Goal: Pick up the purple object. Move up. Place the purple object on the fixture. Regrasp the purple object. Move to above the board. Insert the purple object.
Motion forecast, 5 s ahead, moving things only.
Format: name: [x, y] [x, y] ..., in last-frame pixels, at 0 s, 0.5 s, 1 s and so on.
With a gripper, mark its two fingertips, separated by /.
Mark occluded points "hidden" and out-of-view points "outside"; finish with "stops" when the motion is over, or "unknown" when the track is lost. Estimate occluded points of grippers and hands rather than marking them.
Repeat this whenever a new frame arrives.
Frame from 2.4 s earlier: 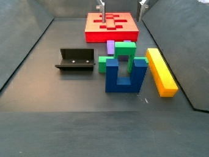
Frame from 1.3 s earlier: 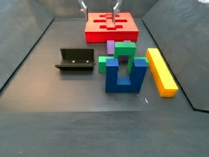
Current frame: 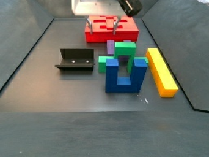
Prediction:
purple U-shaped block: [120, 50] [120, 50] [120, 50] [120, 50] [119, 50] [119, 50] [120, 51] [121, 44] [121, 40] [112, 31] [102, 26]
gripper: [91, 32]/[112, 33] [93, 39]/[113, 40] [97, 42]/[116, 42] [99, 45]/[118, 44] [104, 45]/[112, 45] [105, 45]/[113, 45] [105, 46]/[113, 46] [105, 45]/[114, 45] [104, 34]/[113, 34] [95, 25]/[104, 25] [86, 21]/[96, 21]

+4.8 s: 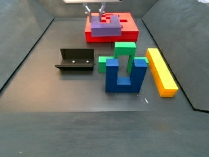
purple U-shaped block: [106, 26] [96, 27] [86, 29] [79, 32] [75, 34] [73, 36] [73, 39] [73, 41] [74, 45] [75, 49] [76, 51]
gripper: [89, 21]/[99, 21] [81, 20]/[91, 21] [72, 21]/[82, 22] [64, 22]/[75, 23] [59, 23]/[70, 23] [57, 25]/[68, 25] [55, 26]/[66, 27] [57, 29]/[68, 30] [58, 35]/[69, 36] [59, 39]/[70, 39] [56, 39]/[76, 41]

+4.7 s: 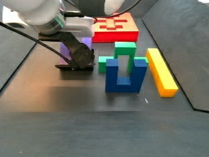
gripper: [60, 39]/[71, 40] [54, 39]/[78, 41] [51, 33]/[75, 34] [49, 27]/[73, 27] [46, 26]/[71, 26] [45, 27]/[70, 26] [44, 28]/[69, 26] [46, 31]/[71, 30] [50, 35]/[75, 34] [52, 40]/[76, 39] [53, 44]/[77, 43]

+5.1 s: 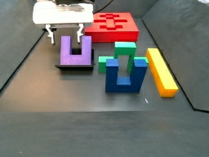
purple U-shaped block: [76, 50] [78, 48] [78, 46] [75, 28] [73, 10] hidden hidden hidden hidden hidden hidden
gripper: [54, 44]/[77, 43] [61, 42]/[72, 42] [61, 39]/[72, 39] [62, 40]/[73, 39] [56, 16]/[68, 15] outside outside outside outside outside outside

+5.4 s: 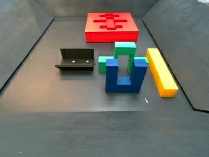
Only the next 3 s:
purple U-shaped block: hidden hidden hidden [107, 4] [108, 7] [109, 10] [109, 13]
gripper: outside outside outside outside outside [99, 1]/[106, 1] [98, 9]/[105, 9]

